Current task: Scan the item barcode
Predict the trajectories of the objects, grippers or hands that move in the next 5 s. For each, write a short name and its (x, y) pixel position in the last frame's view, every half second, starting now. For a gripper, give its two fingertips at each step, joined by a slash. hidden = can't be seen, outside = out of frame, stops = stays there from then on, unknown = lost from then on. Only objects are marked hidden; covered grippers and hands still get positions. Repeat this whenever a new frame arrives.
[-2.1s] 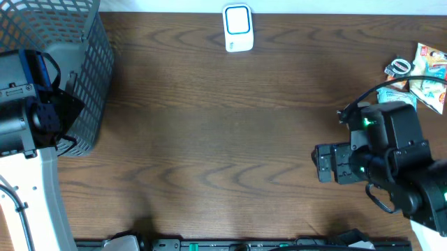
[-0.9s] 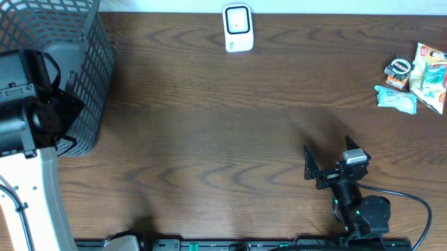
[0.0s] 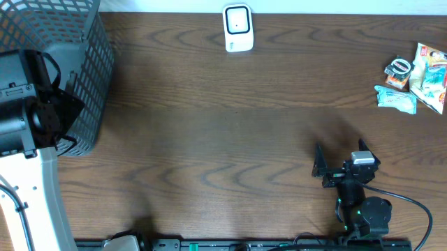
robot's left gripper: (34, 147)/(62, 109) (34, 147)/(62, 109) (34, 147)/(62, 109) (34, 147)/(62, 109) (34, 147)/(62, 109) (34, 147)/(62, 109) (35, 151)/(64, 113) (81, 124)/(118, 99) (99, 152)/(142, 146) (109, 179)/(148, 175) (120, 156)/(156, 153)

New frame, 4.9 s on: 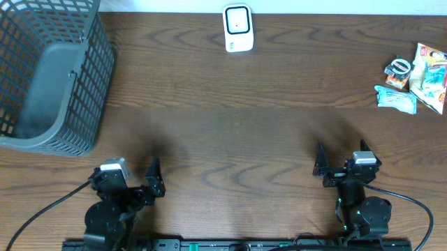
robot's left gripper: (119, 161)/(155, 158) (126, 138)/(162, 140) stops

